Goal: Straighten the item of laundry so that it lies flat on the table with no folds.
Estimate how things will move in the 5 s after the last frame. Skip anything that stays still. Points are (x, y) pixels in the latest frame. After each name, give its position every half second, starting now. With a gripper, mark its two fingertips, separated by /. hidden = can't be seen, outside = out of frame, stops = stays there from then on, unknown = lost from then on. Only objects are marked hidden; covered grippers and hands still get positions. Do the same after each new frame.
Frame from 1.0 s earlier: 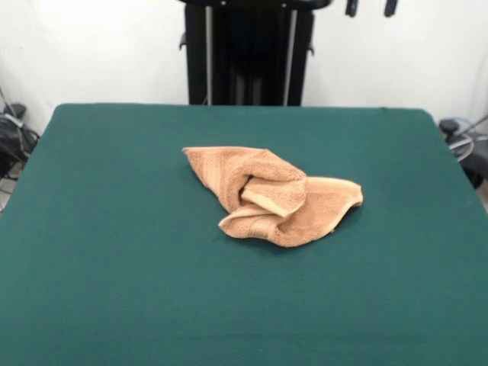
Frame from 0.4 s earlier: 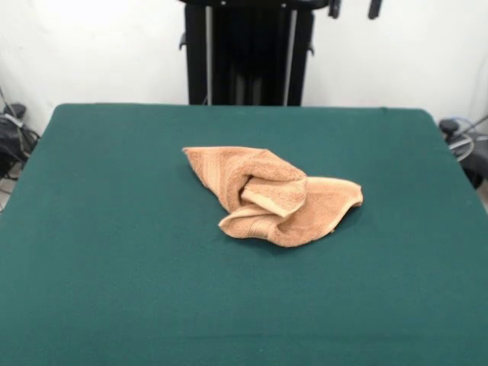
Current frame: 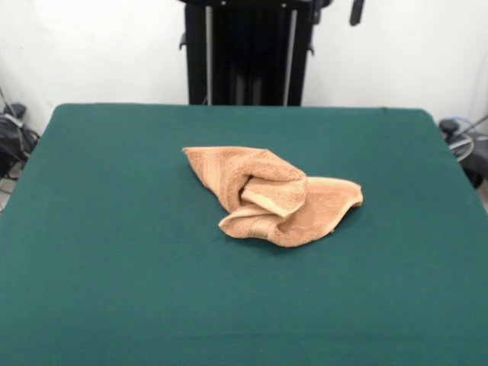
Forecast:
gripper: (352, 24)/(323, 24) (348, 73)/(321, 73) (340, 117)/(315, 118) (336, 132)/(313, 134) (335, 133)/(312, 135) (339, 125)/(315, 127) (342, 85)/(315, 86) (357, 31)/(327, 31) outside outside (249, 2)/(218, 1)

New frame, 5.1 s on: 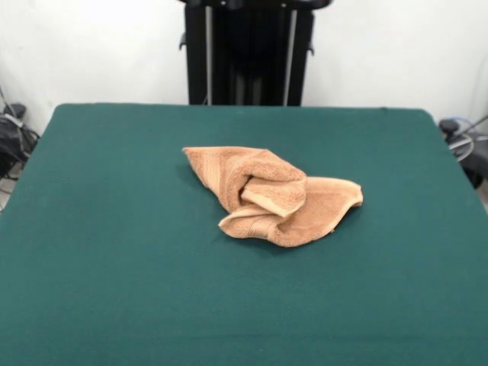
gripper: (220, 9)/(189, 8) (199, 40)/(169, 39) (210, 64)/(182, 65) (212, 77)/(186, 79) (207, 83)/(183, 86) (213, 85)/(189, 89) (242, 88)/(218, 93) (288, 86)/(265, 92) (342, 80)/(320, 86) (392, 74)/(370, 78) (419, 67)/(398, 71)

